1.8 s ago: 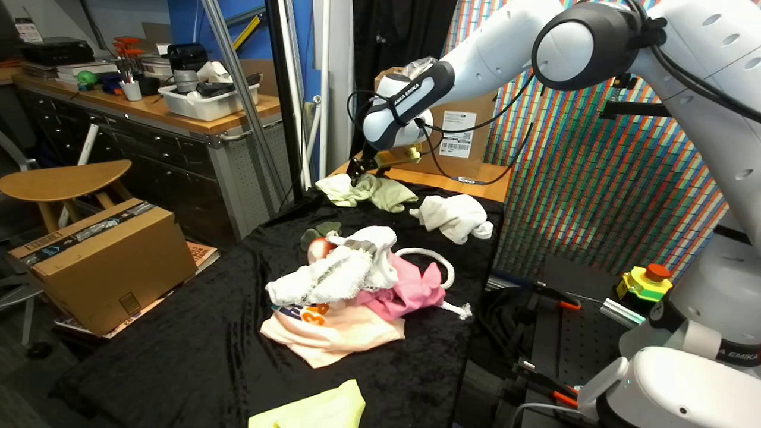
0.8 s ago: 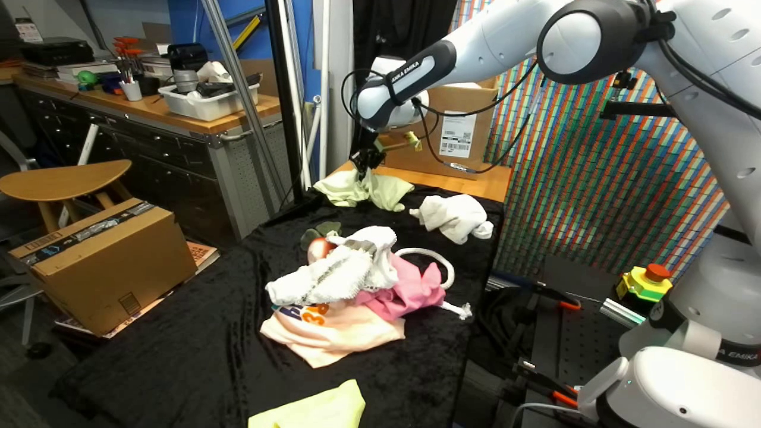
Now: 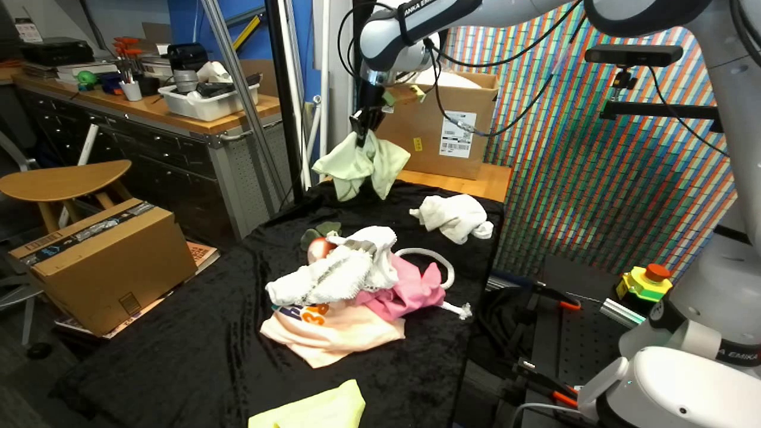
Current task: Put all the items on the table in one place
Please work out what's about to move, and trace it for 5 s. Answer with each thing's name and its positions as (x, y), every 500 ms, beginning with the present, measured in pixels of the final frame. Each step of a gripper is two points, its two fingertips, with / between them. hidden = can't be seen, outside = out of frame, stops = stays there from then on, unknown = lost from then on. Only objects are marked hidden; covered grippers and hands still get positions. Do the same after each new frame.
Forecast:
pale green cloth: (363, 163) (346, 155) (332, 169) (325, 206) (327, 222) (323, 224) (320, 227) (310, 232) (294, 239) (278, 246) (278, 247)
gripper: (364, 144)/(362, 145) (357, 120)/(355, 121) (324, 140)/(323, 141) (325, 186)/(325, 188) (326, 200)/(326, 201) (314, 200)/(313, 201) (312, 199)/(305, 202) (318, 186)/(303, 190) (336, 174)/(318, 178) (354, 181)/(332, 185) (375, 192)/(351, 197)

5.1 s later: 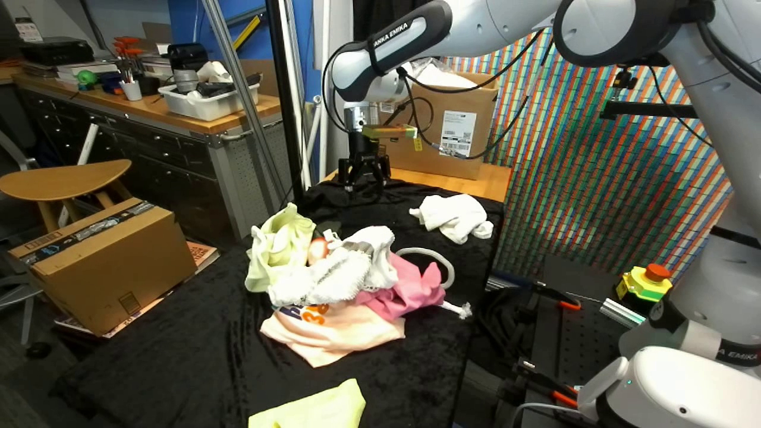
gripper: (381, 195)/(356, 201) (411, 189)/(385, 196) (436, 188)/(409, 195) (453, 204)/(426, 209) (468, 203)/(441, 207) (462, 195)/(435, 198) (457, 199)/(431, 202) (458, 203)/(432, 207) (457, 205)/(436, 209) (447, 208)/(442, 210) (438, 197)/(435, 197)

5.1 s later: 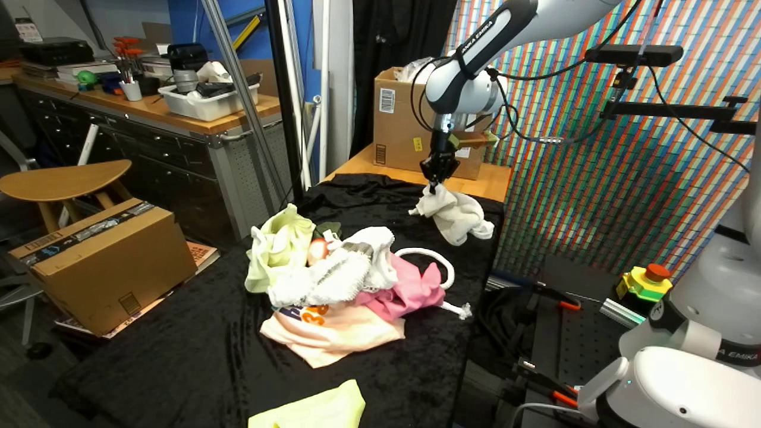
small white cloth: (453, 213) (436, 189) (381, 175) (343, 180) (330, 207) (317, 235) (310, 247) stops
gripper: (436, 193)/(434, 193) (419, 150)/(417, 151) (376, 123)/(374, 124) (339, 132)/(337, 133) (323, 157)/(322, 158) (305, 165)/(304, 167) (300, 165)/(300, 175) (287, 169)/(284, 183) (275, 203)/(272, 223) (296, 268)/(299, 295) (314, 313)/(320, 346)

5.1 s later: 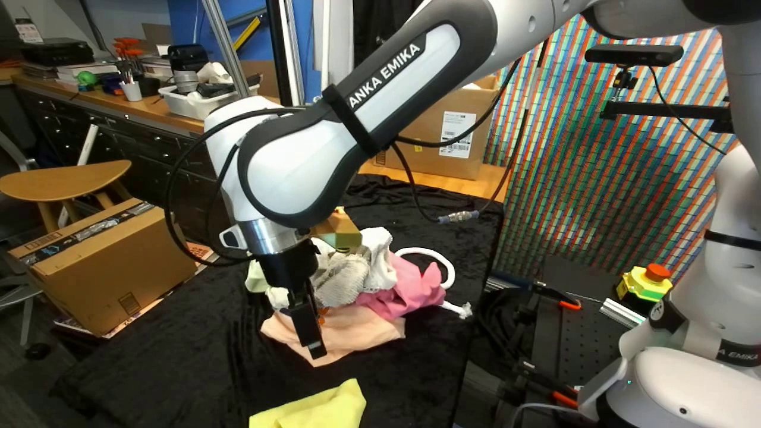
yellow cloth: (316, 411) (316, 411) (316, 411) (316, 411) (315, 411) (315, 411) (315, 410) (302, 403) (285, 371) (287, 323) (291, 281)
gripper: (314, 318)/(320, 352) (313, 355)/(317, 400) (319, 366)/(323, 413) (315, 377)/(317, 427) (315, 390)/outside (319, 409)/outside (320, 425)/outside (308, 399)/(307, 405) (291, 341)/(289, 345) (293, 274)/(291, 277) (310, 223)/(307, 225)

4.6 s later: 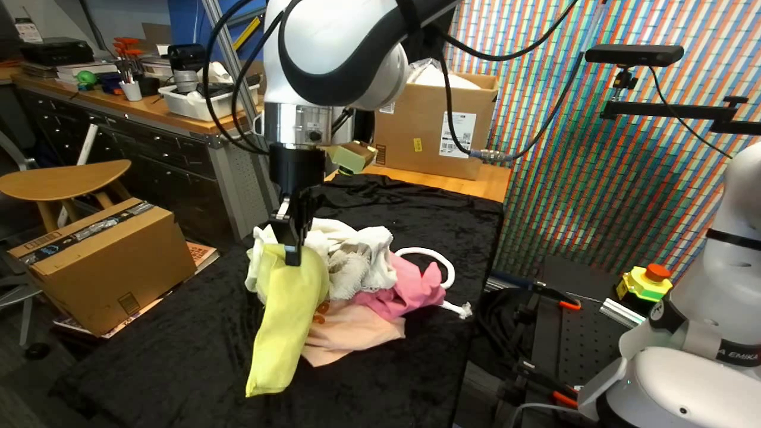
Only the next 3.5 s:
yellow cloth: (288, 313) (292, 273) (297, 245) (301, 251) (300, 258) stops
gripper: (296, 261)/(294, 264) (312, 216)/(310, 218) (327, 199)/(324, 201) (343, 197)/(330, 205) (370, 191)/(343, 211) (422, 191)/(395, 212) (474, 187)/(447, 205) (493, 153)/(466, 166)

